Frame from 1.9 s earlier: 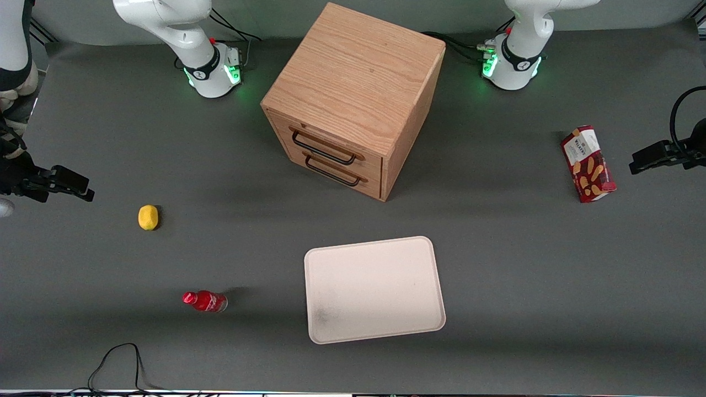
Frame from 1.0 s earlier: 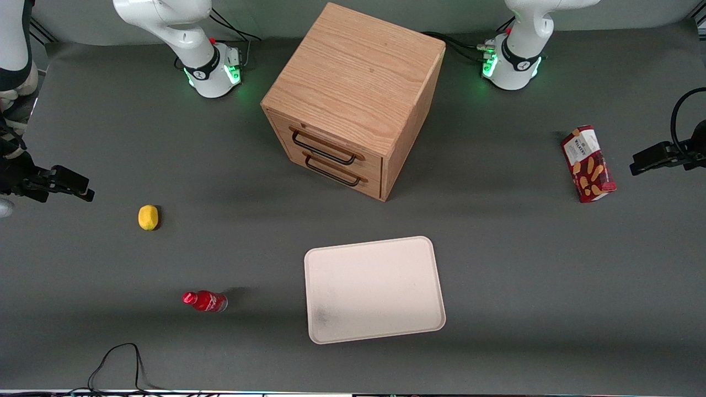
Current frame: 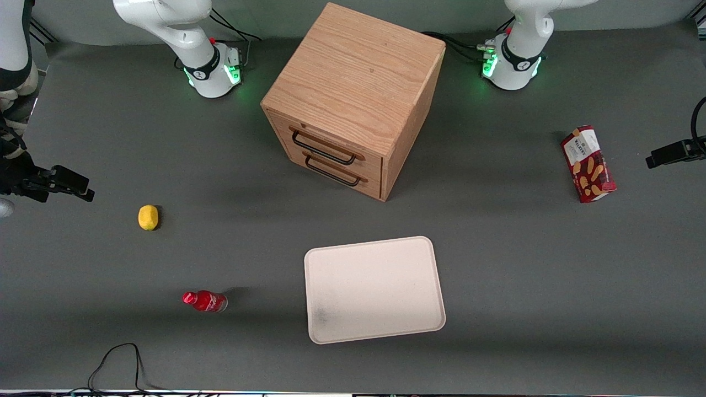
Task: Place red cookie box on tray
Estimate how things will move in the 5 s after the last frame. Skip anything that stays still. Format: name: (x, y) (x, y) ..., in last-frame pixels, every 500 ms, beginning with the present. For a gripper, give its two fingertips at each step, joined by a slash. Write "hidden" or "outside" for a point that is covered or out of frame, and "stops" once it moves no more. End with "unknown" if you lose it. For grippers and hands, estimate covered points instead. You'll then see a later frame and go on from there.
red cookie box: (589, 164) (589, 164) (589, 164) (589, 164) (589, 164) (589, 164) (589, 164) (589, 164) (615, 154) (652, 140) (669, 150)
gripper: (648, 164)/(695, 155) (677, 138)/outside (652, 123)/(692, 118) (621, 146)/(656, 144) (599, 168)/(630, 167) (588, 172)/(617, 171) (584, 173)/(610, 172) (590, 174)/(596, 174) (596, 169)/(600, 169) (650, 153)/(655, 153) (693, 154)/(699, 155)

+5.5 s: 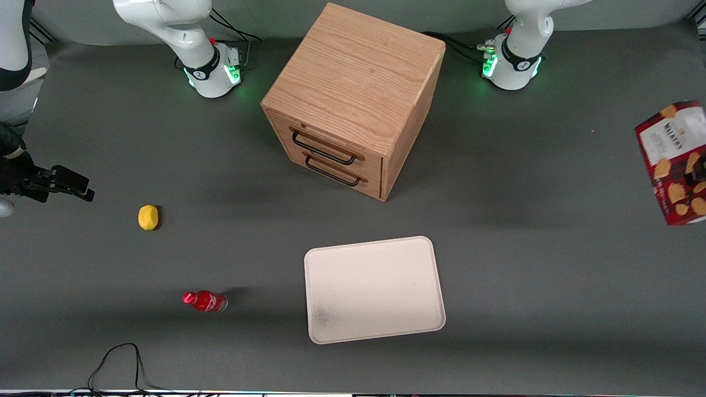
red cookie box: (683, 163) (561, 224) (457, 263) (427, 270) stops
gripper: (684, 182)/(691, 181) (559, 243)/(564, 241) (461, 280)/(466, 279) (433, 283)/(437, 282) (426, 285)/(430, 284) (427, 286)/(431, 285) (422, 287)/(438, 284) (419, 289)/(450, 283) (463, 271)/(498, 265) (512, 244)/(553, 242) (585, 192)/(630, 190)

